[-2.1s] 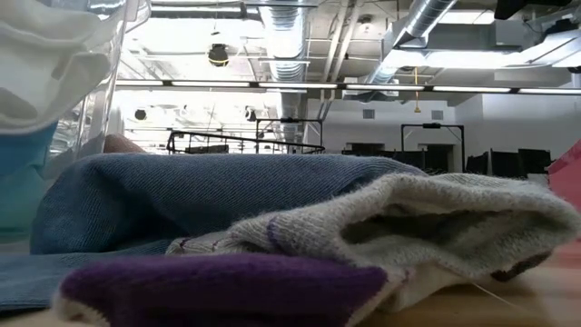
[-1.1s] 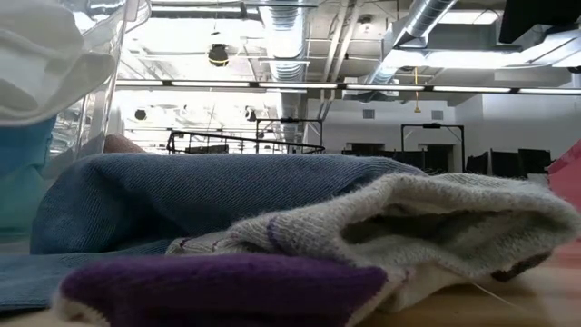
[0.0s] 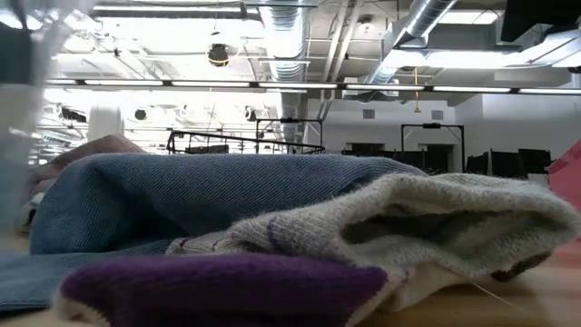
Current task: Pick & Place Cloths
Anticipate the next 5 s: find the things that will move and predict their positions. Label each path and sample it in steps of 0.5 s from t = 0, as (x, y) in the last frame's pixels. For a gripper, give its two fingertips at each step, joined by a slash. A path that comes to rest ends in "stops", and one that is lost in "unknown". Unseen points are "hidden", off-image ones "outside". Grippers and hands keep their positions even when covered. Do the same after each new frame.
clear plastic bin: (22, 95) (20, 79) (19, 63) (18, 50) stops
robot's left gripper: outside outside outside outside (187, 18)/(191, 3) (134, 85)/(143, 80) (95, 138)/(113, 132) (81, 164)/(110, 160) (76, 188)/(107, 182) (61, 217)/(92, 213) (86, 215)/(88, 215)
robot's right gripper: outside/(506, 39) outside/(505, 39) outside/(501, 39) outside/(499, 39) outside/(497, 35) outside/(496, 35) stops

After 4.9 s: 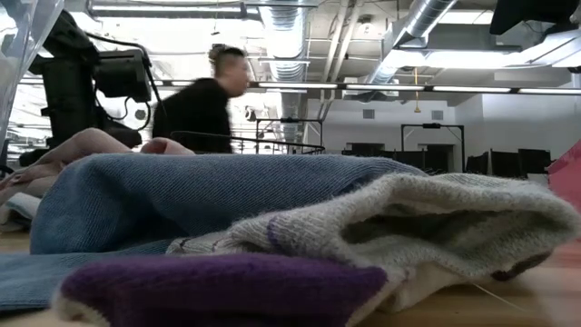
pink garment: (93, 173) (86, 173) (152, 119) (251, 55) (269, 67) (253, 113) (259, 128) (247, 136) (213, 153) (213, 156) hidden
robot's left gripper: (81, 218)/(86, 217) (121, 168)/(121, 168) (167, 77)/(167, 77) outside (231, 16)/(231, 15) (246, 70)/(247, 70) (250, 103)/(254, 97) (226, 79)/(238, 63) (240, 86)/(240, 86) (245, 146)/(245, 146) (239, 180)/(239, 180)
robot's right gripper: outside/(494, 32) outside/(493, 31) outside/(491, 26) outside/(489, 23) outside/(484, 23) outside/(484, 23) outside/(484, 23) outside/(484, 23) outside/(478, 24) stops

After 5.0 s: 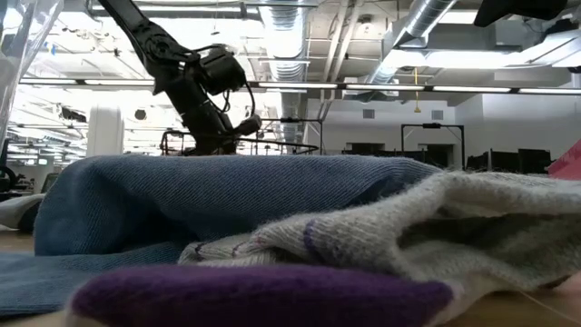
robot's left gripper: (239, 180)/(239, 180) (249, 155)/(252, 153) (244, 98)/(244, 98) (242, 146)/(242, 146) (239, 195)/(239, 195) (253, 149)/(259, 144) (231, 3)/outside outside outside stops
robot's right gripper: outside/(478, 24) outside/(477, 23) outside/(470, 23) outside/(468, 20) outside/(468, 20) outside/(467, 17) (398, 33)/(427, 70) (426, 124)/(466, 126) (425, 173)/(470, 184) (422, 210)/(467, 225) (416, 222)/(431, 226)

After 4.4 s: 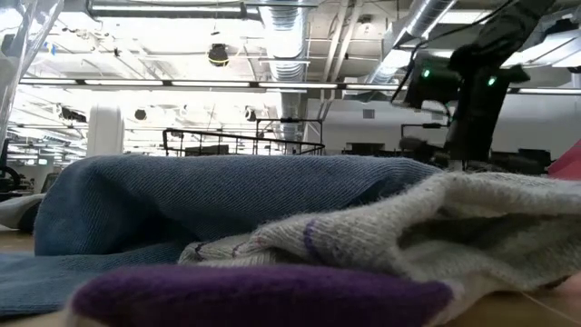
light blue denim garment: hidden hidden hidden (430, 168) (441, 171) (445, 186) hidden hidden hidden hidden hidden
robot's right gripper: (422, 201)/(466, 216) (410, 220)/(437, 227) (423, 196)/(426, 197) (424, 131)/(425, 131) (438, 160)/(451, 163) (420, 130)/(463, 144) (436, 163)/(475, 160) (451, 220)/(492, 210) (412, 209)/(449, 210) (390, 155)/(422, 169) (412, 152)/(445, 163)

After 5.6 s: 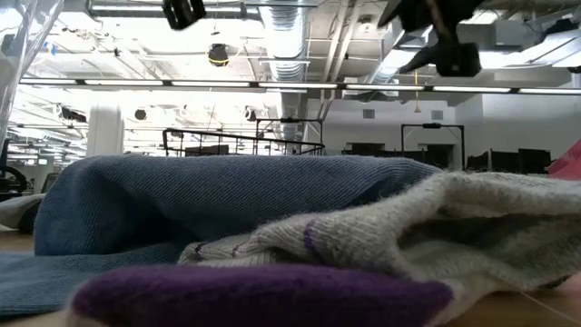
robot's left gripper: outside (251, 97)/(263, 74) (259, 159)/(279, 141) (261, 160)/(282, 141) (286, 88)/(300, 57) outside outside outside outside outside outside
robot's right gripper: (376, 33)/(397, 75) (394, 1)/(418, 54) outside/(430, 36) outside/(441, 23) outside/(445, 20) outside/(418, 35) (331, 87)/(358, 108) (414, 154)/(456, 150) (407, 183)/(462, 186) (393, 230)/(446, 240) (386, 226)/(389, 227)

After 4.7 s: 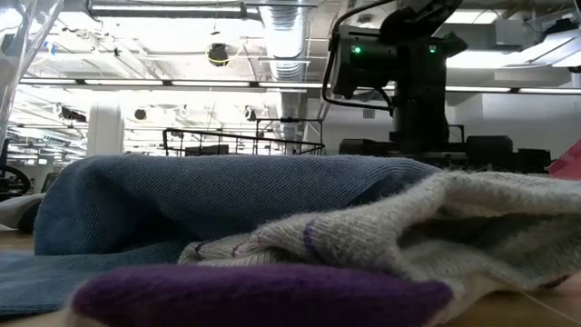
light blue denim garment: hidden hidden (374, 141) (339, 136) (294, 129) (250, 123) (245, 132) (245, 133) (252, 133) (254, 135) (253, 140)
robot's left gripper: outside outside outside outside outside outside outside outside outside (248, 36)/(253, 18) (269, 100)/(269, 100)
robot's right gripper: (388, 229)/(430, 238) (378, 216)/(380, 217) (376, 129)/(378, 130) (312, 37)/(314, 38) (241, 44)/(242, 45) (242, 95)/(243, 96) (241, 98)/(243, 99) (214, 105)/(225, 112) (232, 87)/(261, 102) (291, 5)/(313, 27) outside

